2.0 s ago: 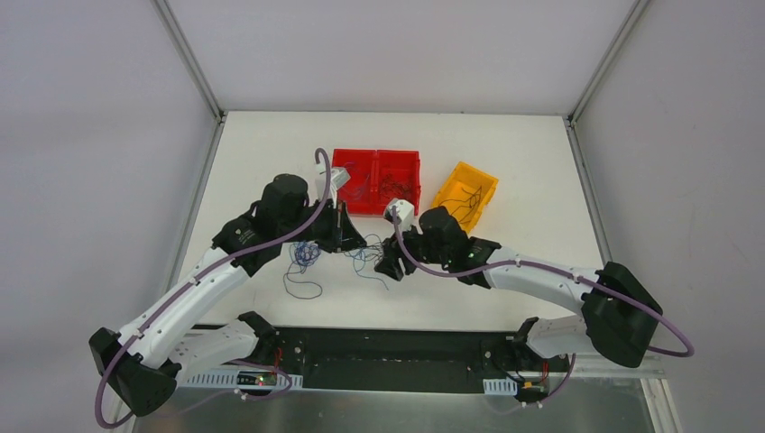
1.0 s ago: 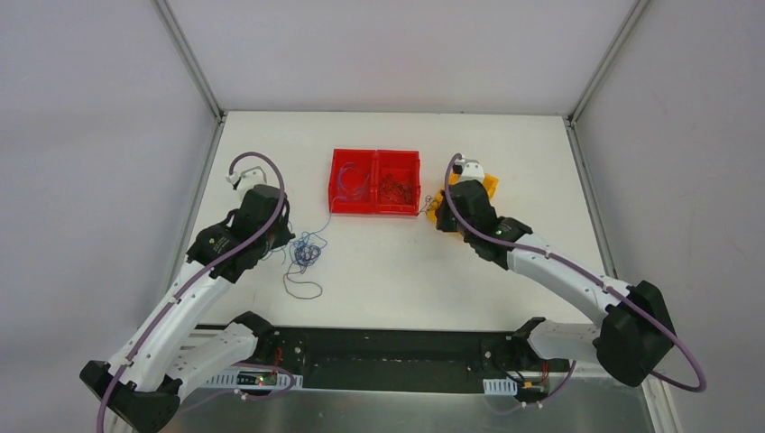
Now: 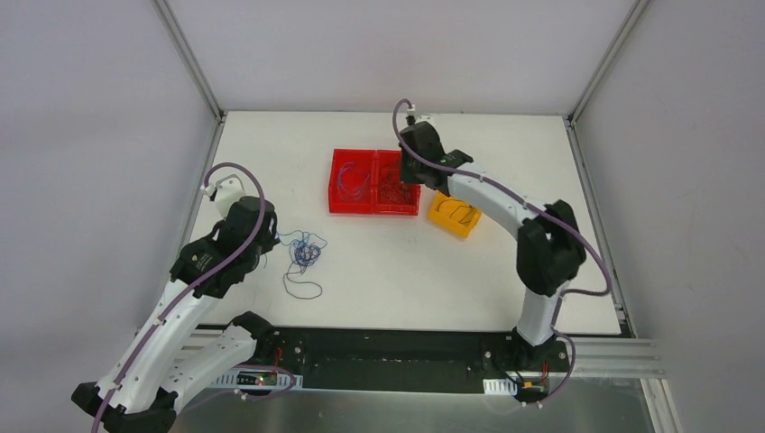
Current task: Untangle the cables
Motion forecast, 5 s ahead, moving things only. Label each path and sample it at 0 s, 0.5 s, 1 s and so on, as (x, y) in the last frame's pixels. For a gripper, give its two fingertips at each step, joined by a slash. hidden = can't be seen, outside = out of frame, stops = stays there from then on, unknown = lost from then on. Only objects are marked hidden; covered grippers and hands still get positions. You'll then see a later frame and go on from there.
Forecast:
blue cable: (283, 243) (276, 248) (293, 241) (365, 256) (382, 269) (377, 274) (375, 275) (375, 275) (372, 279) stops
robot's left gripper: (263, 231)/(263, 231) (268, 233)/(268, 233) (294, 230)/(294, 230) (358, 243)/(358, 243) (378, 242)/(380, 243) (348, 233)/(378, 240) (340, 247)/(372, 248) (331, 258)/(364, 253) (313, 270)/(344, 258) (318, 277)/(348, 267) (327, 281)/(357, 269)
robot's right gripper: (405, 174)/(405, 174) (402, 192)/(402, 192) (401, 172)/(412, 172) (416, 197)/(448, 194) (436, 223)/(467, 221) (424, 231)/(454, 230) (420, 230)/(450, 228) (404, 256)/(433, 251) (382, 277)/(411, 267) (371, 280)/(400, 266) (375, 264)/(405, 254)

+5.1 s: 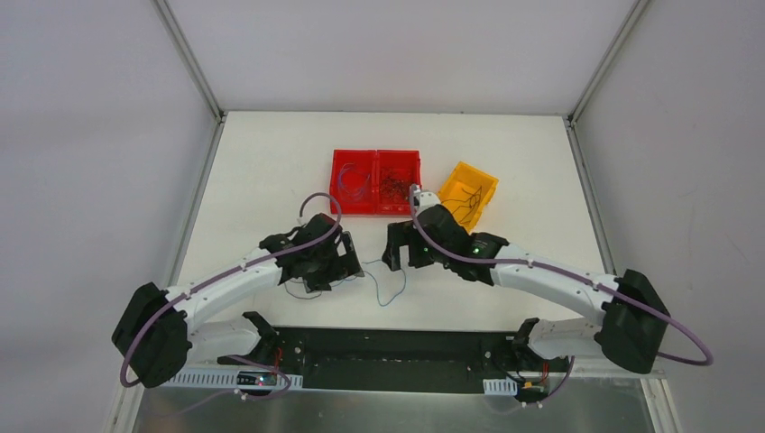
blue cable: (372, 280) (382, 279) (389, 278) (394, 278) (385, 267) (355, 211) (349, 184) stops
robot's left gripper: (331, 285)/(362, 273) (356, 277)/(387, 264) (371, 266)/(402, 257) (382, 260)/(383, 260) (373, 244)/(373, 244) (348, 177)/(348, 177) (340, 153)/(340, 153) (355, 173)/(355, 173) (354, 180)/(356, 181) (349, 161)/(362, 163) (303, 216)/(334, 216)
robot's right gripper: (384, 257)/(415, 249) (412, 245)/(443, 242) (424, 242)/(455, 240) stops

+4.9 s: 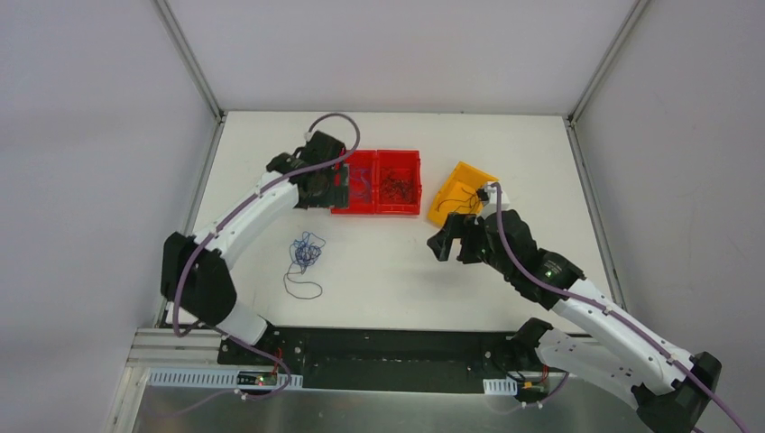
blue cable: (307, 250) (307, 250) (328, 250) (388, 256) (402, 261) (402, 261) (401, 257) (403, 250) (403, 252) (392, 242) (431, 244)
long black cable: (304, 273) (304, 273) (315, 274) (370, 272) (386, 274) (387, 272) (384, 266) (389, 262) (391, 263) (357, 242) (326, 257)
long black cable: (306, 255) (306, 255) (326, 255) (382, 256) (395, 257) (396, 256) (394, 251) (396, 245) (398, 246) (363, 232) (315, 241)
robot's left gripper: (308, 204)/(340, 205) (293, 256)/(322, 252) (334, 259)/(334, 259) (383, 261)/(383, 261) (395, 263)/(395, 263) (394, 263)/(394, 263) (390, 257)/(390, 257) (392, 254)/(392, 254) (394, 255)/(394, 255) (350, 225)/(350, 225) (282, 234)/(282, 234)
robot's right gripper: (430, 240)/(461, 239) (424, 241)/(455, 239) (424, 242)/(455, 241) (415, 248)/(444, 248) (405, 255)/(427, 254) (413, 265)/(438, 263) (418, 269)/(442, 266) (409, 267)/(428, 261) (404, 265)/(419, 260) (440, 246)/(440, 246) (476, 243)/(476, 243)

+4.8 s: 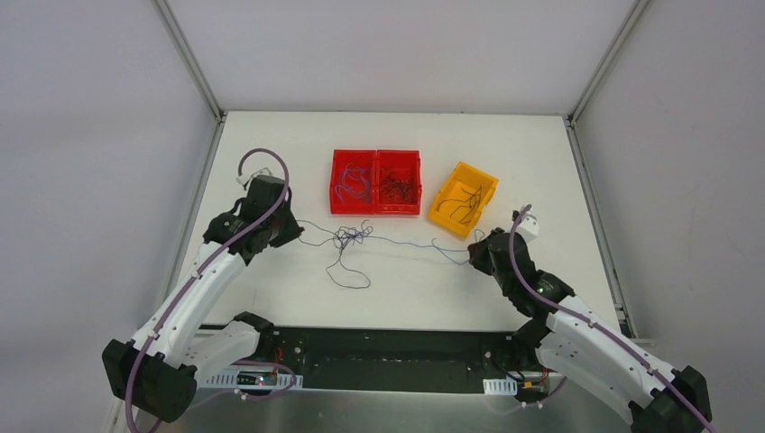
blue cable: (414, 245) (469, 240) (438, 231) (399, 204) (362, 173) (353, 182) stops
long black cable: (348, 255) (279, 263) (268, 270) (264, 273) (266, 273) (267, 273) (271, 273) (298, 270) (345, 253) (368, 244) (380, 239)
long black cable: (337, 234) (266, 257) (265, 255) (269, 255) (275, 255) (279, 255) (285, 256) (311, 252) (349, 237) (372, 228) (385, 224)
robot's left gripper: (299, 230)/(299, 230) (243, 247)/(243, 247) (242, 248)/(242, 248) (252, 243)/(252, 243) (262, 242)/(262, 242) (270, 242)/(270, 242) (278, 241)/(278, 241) (303, 236)/(303, 236) (339, 214)/(339, 214) (376, 208)/(376, 208) (382, 198)/(382, 198)
robot's right gripper: (471, 246)/(471, 246) (499, 239)/(499, 239) (473, 232)/(473, 232) (407, 181)/(407, 181) (377, 156)/(377, 156) (364, 176)/(364, 176) (350, 185)/(365, 181) (361, 170)/(392, 163) (401, 248)/(427, 237) (389, 250)/(410, 236) (376, 255)/(393, 241)

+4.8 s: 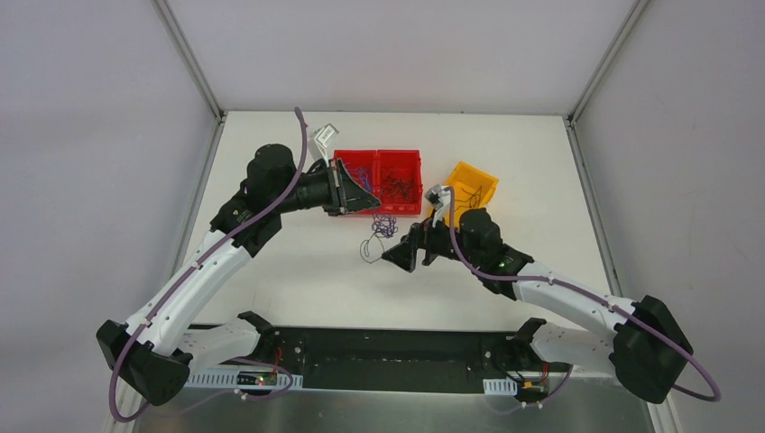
long black cable: (377, 240) (388, 236) (424, 222) (471, 211) (455, 185) (456, 182) (459, 190) (460, 198) stops
long black cable: (384, 225) (387, 222) (310, 212) (238, 234) (271, 234) (295, 239) (295, 233) (308, 236) (316, 237) (349, 247) (394, 271)
robot's left gripper: (381, 201)/(381, 201) (379, 190)/(379, 190) (252, 192)/(252, 192) (216, 205)/(216, 205) (247, 205)/(247, 205) (272, 204)/(272, 204) (281, 204)/(281, 204) (286, 205)/(286, 205) (299, 206)/(299, 206) (343, 214)/(343, 214) (374, 226)/(395, 232)
robot's right gripper: (382, 254)/(399, 240) (378, 246)/(378, 246) (454, 235)/(454, 235) (481, 231)/(481, 231) (453, 187)/(453, 187) (450, 179)/(450, 179) (457, 184)/(457, 184) (457, 197)/(459, 198) (451, 171)/(474, 183) (429, 201)/(457, 207) (434, 213)/(461, 217)

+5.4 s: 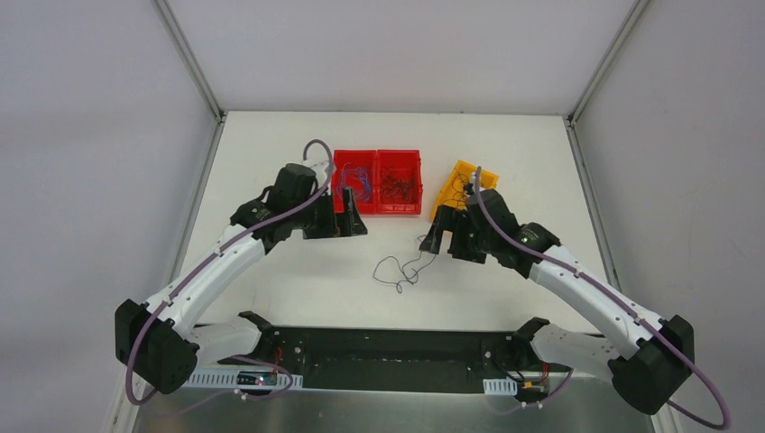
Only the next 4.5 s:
long black cable: (403, 269) (403, 269) (402, 270) (399, 271) (397, 274) (397, 274) (405, 264) (438, 200) (463, 178) (463, 195)
robot's left gripper: (338, 232)/(367, 230) (324, 235)/(352, 228) stops
robot's right gripper: (422, 246)/(453, 253) (412, 261)/(444, 261) (407, 243)/(435, 249) (387, 251)/(414, 251) (390, 271)/(418, 261) (391, 268)/(420, 256) (408, 257)/(408, 257) (440, 194)/(440, 194) (478, 160)/(478, 160) (468, 189)/(468, 189)

